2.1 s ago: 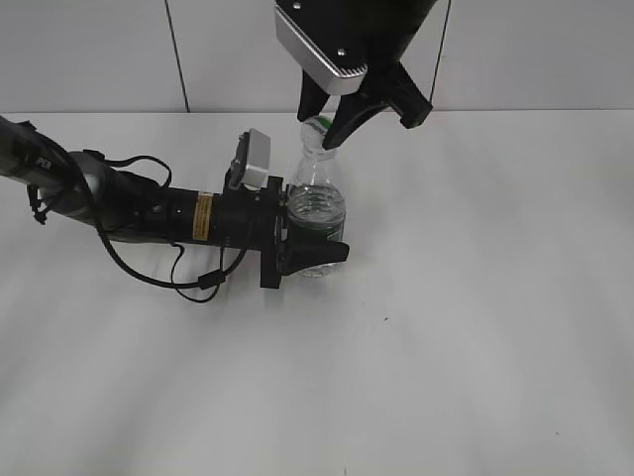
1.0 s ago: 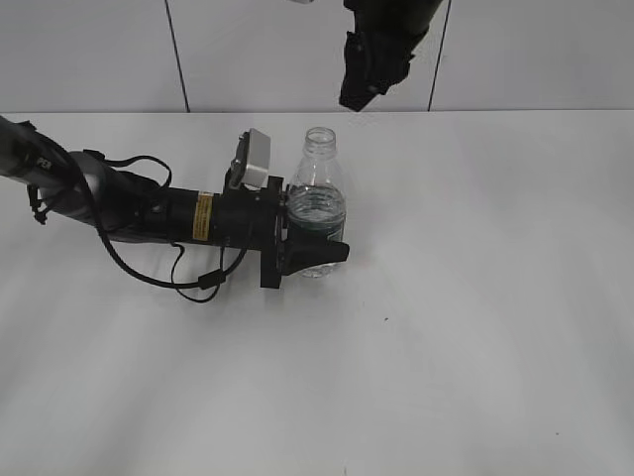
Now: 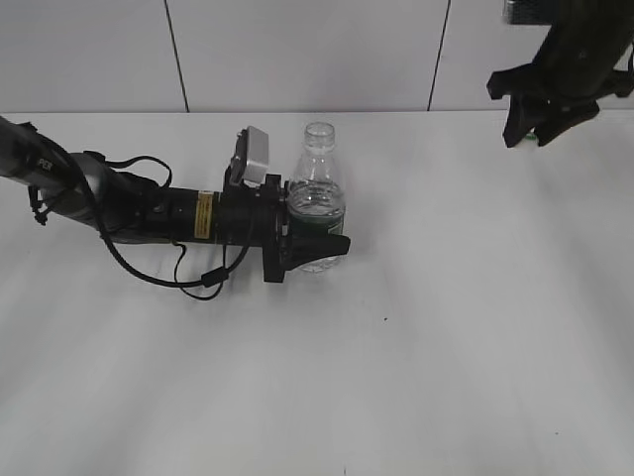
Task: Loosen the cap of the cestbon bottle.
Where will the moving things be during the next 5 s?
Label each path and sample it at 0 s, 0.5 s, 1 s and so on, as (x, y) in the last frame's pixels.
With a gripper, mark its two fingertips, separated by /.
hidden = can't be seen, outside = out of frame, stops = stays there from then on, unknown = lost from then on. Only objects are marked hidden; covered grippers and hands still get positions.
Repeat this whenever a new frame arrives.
white and green bottle cap: (526, 140) (520, 200) (515, 226) (510, 239) stops
robot's left gripper: (348, 218)/(351, 241) (347, 214)/(351, 237) (346, 213)/(351, 236) (346, 212)/(351, 235) (346, 213)/(351, 236) (346, 213)/(352, 238) (347, 203)/(353, 232) (353, 146)/(358, 178) (356, 89)/(359, 124) outside/(291, 24) outside
robot's right gripper: (507, 142)/(530, 140) (504, 202)/(527, 202) (501, 227)/(524, 227) (499, 241)/(523, 242) (492, 236)/(534, 238) (496, 196)/(540, 198) (497, 195)/(541, 198) (497, 196)/(541, 198) (498, 198)/(542, 200) (499, 173)/(544, 178) (514, 136)/(562, 141)

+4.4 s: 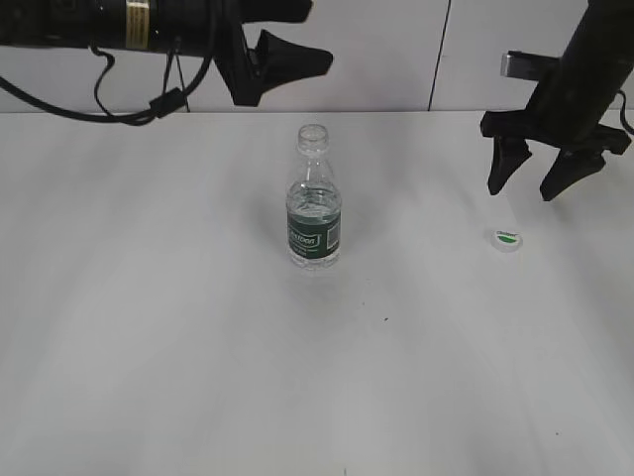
robot's left gripper: (318, 17)/(331, 56) outside (73, 103)/(114, 108) (56, 202)/(97, 205) (61, 220)/(103, 219) outside outside outside stops
robot's right gripper: (494, 194)/(538, 198) (512, 133)/(559, 138) (518, 141)/(565, 144) (527, 137)/(575, 138) (590, 209)/outside outside outside outside stops

